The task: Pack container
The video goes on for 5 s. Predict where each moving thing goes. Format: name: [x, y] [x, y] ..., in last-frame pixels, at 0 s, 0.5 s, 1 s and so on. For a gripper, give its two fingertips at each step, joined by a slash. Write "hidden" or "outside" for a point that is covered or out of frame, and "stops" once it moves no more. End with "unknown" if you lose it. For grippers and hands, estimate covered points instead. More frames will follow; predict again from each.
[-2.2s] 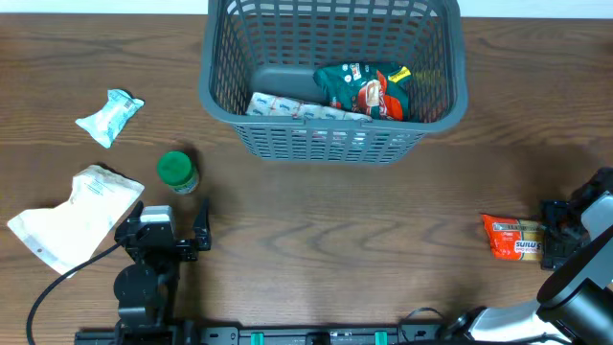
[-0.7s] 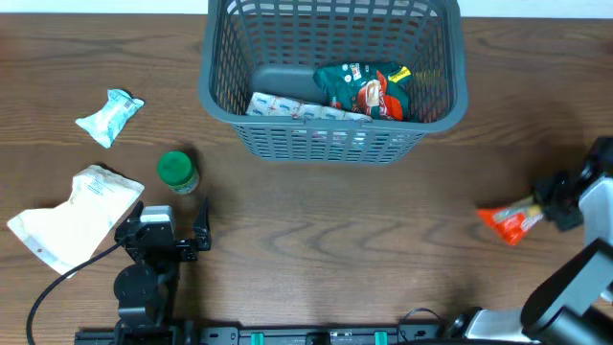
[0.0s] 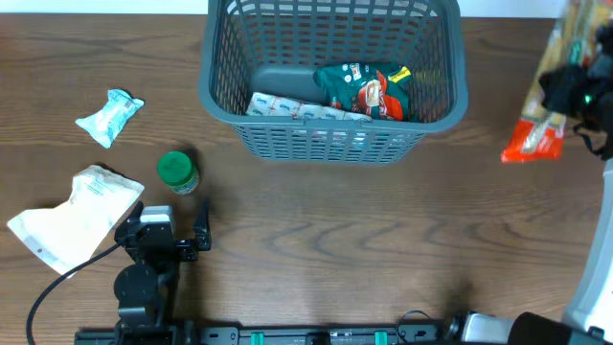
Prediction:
orange spaghetti packet: [556, 69] [485, 34] [418, 39] [378, 48] [381, 37] [366, 48] [350, 72] [347, 82] [330, 99] stops
robot's right gripper: [552, 76]/[553, 76] [490, 18]/[492, 17] [396, 45]/[398, 44] [381, 60]/[382, 59] [385, 16]/[386, 15] [363, 64]/[364, 63] [361, 83]/[361, 82] [353, 98]/[362, 77] [350, 73]/[374, 43] [519, 12]/[576, 23] outside

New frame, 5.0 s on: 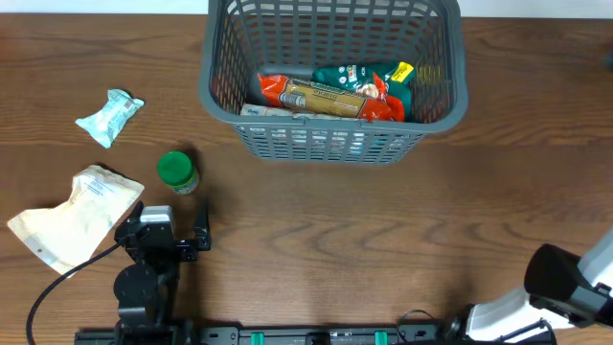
robot's left gripper: [145, 202]/[198, 201] [145, 202]/[198, 201] [145, 202]/[198, 201] [145, 202]/[198, 201] [145, 202]/[198, 201] [144, 201]/[197, 199] [78, 148]/[148, 140] [58, 139]/[127, 130] [18, 165]/[81, 150] [49, 149]/[100, 141] [60, 135]/[108, 134]
robot's right gripper: outside outside [568, 88]/outside [561, 90]/outside stops

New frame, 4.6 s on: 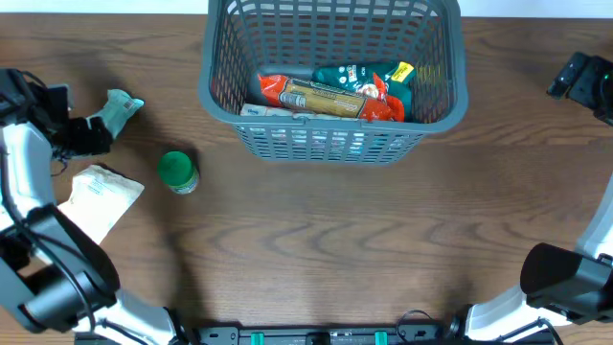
small light teal packet: [110, 117] [110, 117] [110, 117] [110, 117] [110, 117] [110, 117] [114, 109] [133, 71] [151, 34] [243, 27] [305, 56]
robot's left gripper: [56, 146]/[105, 139] [59, 131]/[107, 132] [89, 132]/[132, 141] [59, 85]/[104, 99] [76, 106]/[116, 121] [85, 113]/[125, 128] [111, 118]/[112, 118] [103, 107]/[104, 107] [99, 10]/[100, 10] [246, 18]/[247, 18] [308, 63]/[309, 63]

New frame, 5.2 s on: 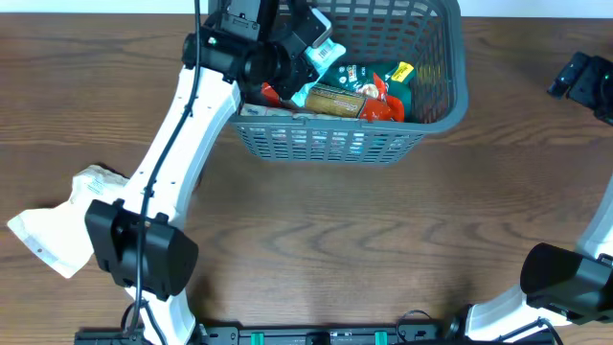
small light teal packet: [314, 71] [307, 78] [299, 84] stops
white flat pouch: [77, 219] [77, 219] [77, 219] [77, 219] [77, 219] [77, 219] [77, 218] [77, 217] [83, 210] [85, 200] [87, 188]
robot's left gripper: [306, 67]/[306, 67] [289, 49]/[323, 83] [170, 30]/[225, 61] [14, 127]/[83, 118] [44, 196]/[100, 186] [60, 197]/[106, 207] [27, 210]/[80, 218] [48, 204]/[90, 220] [66, 185]/[102, 208] [43, 175]/[82, 198] [36, 188]/[76, 209]

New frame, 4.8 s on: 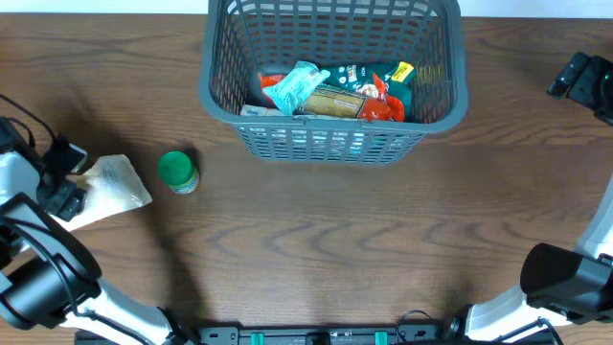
white flat pouch: [85, 195] [89, 177] [92, 167] [92, 167] [96, 163] [100, 158] [98, 162] [98, 168] [98, 172] [100, 176] [102, 180]
robot's left gripper: [33, 187]/[73, 208] [38, 166]/[79, 191] [31, 165]/[72, 193] [72, 151]/[95, 191] [93, 150]/[106, 192] [103, 143]/[113, 184] [109, 153]/[119, 193] [112, 159]/[127, 196] [114, 159]/[137, 191] [115, 160]/[138, 192] [120, 167]/[142, 198]

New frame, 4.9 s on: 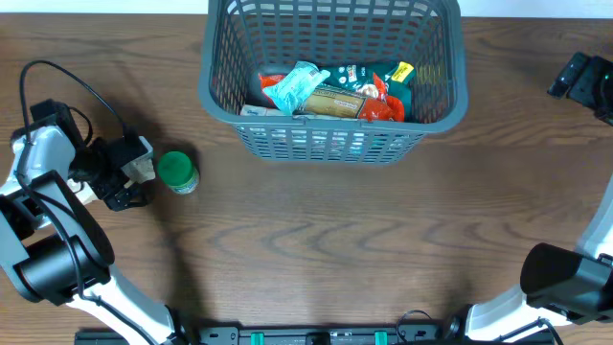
white flat pouch: [102, 179] [103, 183] [102, 185] [95, 178] [87, 178] [83, 176] [69, 166] [55, 156] [48, 127] [88, 70] [192, 35]
robot's left gripper: [120, 167]/[142, 198] [125, 174]/[137, 190] [129, 175]/[130, 177] [111, 163]/[113, 164] [95, 164]/[119, 164] [101, 160]/[102, 160] [77, 145]/[77, 145] [61, 139]/[62, 139] [44, 111]/[45, 111] [88, 16]/[89, 17] outside

